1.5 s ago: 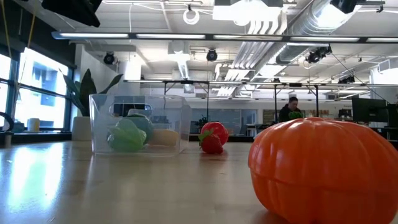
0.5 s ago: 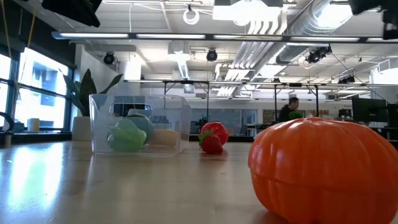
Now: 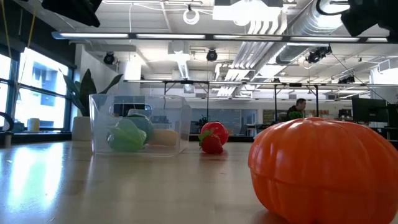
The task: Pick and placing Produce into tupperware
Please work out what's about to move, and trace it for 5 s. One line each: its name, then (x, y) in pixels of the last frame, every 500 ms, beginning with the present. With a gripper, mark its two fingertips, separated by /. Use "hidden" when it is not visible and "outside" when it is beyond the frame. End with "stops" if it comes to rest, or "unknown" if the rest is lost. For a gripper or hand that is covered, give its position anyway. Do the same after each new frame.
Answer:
robot's right gripper: outside outside outside outside outside outside outside (380, 151)/outside (371, 152)/(397, 151) (380, 159)/outside (381, 159)/outside

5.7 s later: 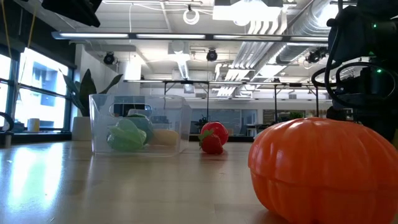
yellow toy pear: (389, 142) (350, 106) hidden (182, 2) (172, 79) (167, 119) (168, 130) (169, 133) stops
robot's right gripper: (380, 159)/outside (325, 116)/(340, 121) outside outside/(173, 15) (155, 88)/(161, 95) (154, 132)/(158, 134) (155, 135)/(157, 136) (154, 136)/(156, 137) (154, 137)/(156, 136) (152, 137)/(156, 135) (157, 126)/(160, 125)

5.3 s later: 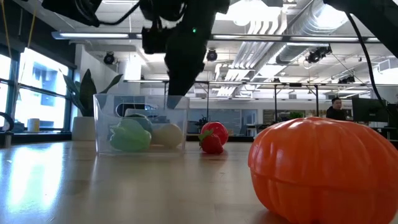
toy strawberry: (211, 143) (211, 143) (211, 143) (211, 143) (211, 143) (207, 143) (207, 143) (207, 144) (208, 136) (209, 122) (210, 108)
robot's right gripper: (168, 107)/(170, 109) (220, 54)/(219, 64) (234, 73)/(237, 84) (243, 125)/(249, 131) (233, 145)/(238, 148) (203, 157)/(212, 154) (200, 158)/(209, 155) (203, 160)/(210, 157) (205, 160)/(210, 158) (202, 153)/(207, 151) (203, 119)/(207, 117)

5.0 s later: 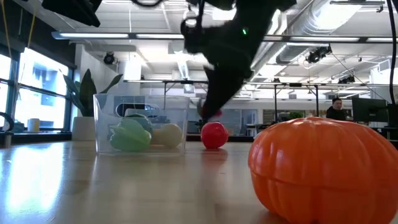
yellow toy pear: (169, 136) (169, 136) (169, 136) (176, 136) (188, 135) (190, 133) (190, 133) (190, 133) (190, 134) (192, 133) (195, 132)
toy strawberry: (210, 108) (188, 101) (167, 94) (167, 118) (177, 129) (181, 131) (180, 131) (179, 131) (178, 131) (181, 135) (186, 138)
clear plastic container: (141, 124) (141, 124) (141, 124) (154, 124) (167, 122) (171, 119) stops
light green toy vegetable: (130, 136) (130, 136) (130, 136) (139, 136) (148, 132) (149, 129) (149, 128) (148, 130) (147, 131) (148, 132) (150, 133)
dark green round toy produce: (137, 129) (137, 129) (137, 129) (145, 129) (157, 125) (163, 121) (164, 120) (162, 122) (161, 123) (162, 123) (165, 123)
pale orange oblong toy vegetable: (162, 138) (162, 138) (162, 138) (168, 138) (176, 138) (179, 140) stops
robot's right gripper: (203, 119)/(207, 117) (170, 48)/(174, 52) (153, 85)/(157, 92) (160, 127)/(163, 129) (176, 137)/(178, 139) (184, 140)/(183, 141) (183, 140)/(182, 140) (179, 139)/(178, 139) (178, 139)/(178, 139) stops

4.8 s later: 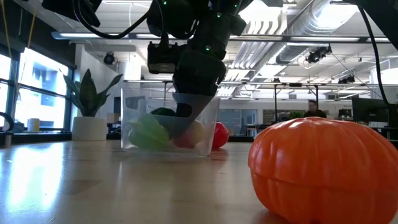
toy strawberry: (183, 138) (188, 139) stops
robot's right gripper: (175, 138)/(175, 138) (174, 130)/(175, 131) (171, 109)/(171, 111) (184, 43)/(185, 50) (237, 0)/(237, 11) outside outside outside outside outside outside

